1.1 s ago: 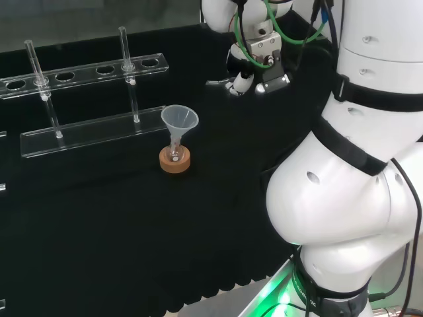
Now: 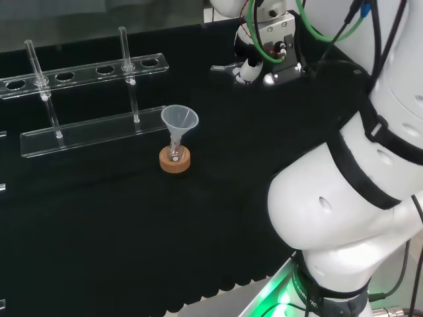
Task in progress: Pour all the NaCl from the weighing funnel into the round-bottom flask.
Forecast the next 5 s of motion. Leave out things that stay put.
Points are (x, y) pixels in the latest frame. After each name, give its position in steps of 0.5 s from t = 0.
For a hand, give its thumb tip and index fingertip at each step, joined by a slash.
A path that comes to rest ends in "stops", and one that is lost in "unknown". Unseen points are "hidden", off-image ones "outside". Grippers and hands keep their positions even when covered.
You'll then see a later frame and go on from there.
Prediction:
glass weighing funnel: (229, 68) (215, 80) (208, 93) (206, 98) (204, 102) (202, 105) (201, 104) (200, 103) (200, 102) (199, 101) (195, 103)
robot hand: (237, 73)/(241, 64) (223, 83)/(227, 75) (215, 96)/(219, 88) (212, 101)/(216, 92) (210, 105)/(213, 96) (207, 108)/(211, 99) (206, 107)/(209, 98) (204, 106)/(208, 96) (205, 104)/(208, 95) (204, 103)/(207, 94) (200, 105)/(203, 96)

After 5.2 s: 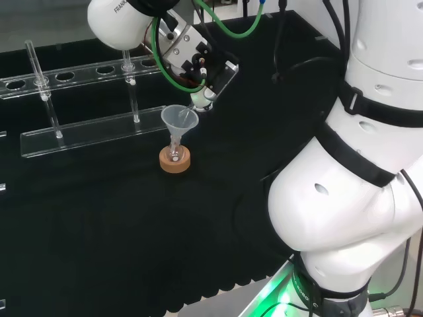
glass weighing funnel: (194, 104) (195, 104) (195, 105) (196, 106) (193, 106) (191, 106) (191, 105) (190, 104) (191, 102) (196, 97) (201, 90)
robot hand: (198, 106)/(202, 97) (200, 106)/(203, 96) (200, 106)/(204, 96) (202, 105)/(206, 96) (199, 105)/(204, 96) (196, 105)/(202, 96) (195, 104)/(202, 93) (194, 102)/(202, 92) (196, 101)/(203, 91) (201, 97)/(207, 88) (207, 92)/(211, 83)

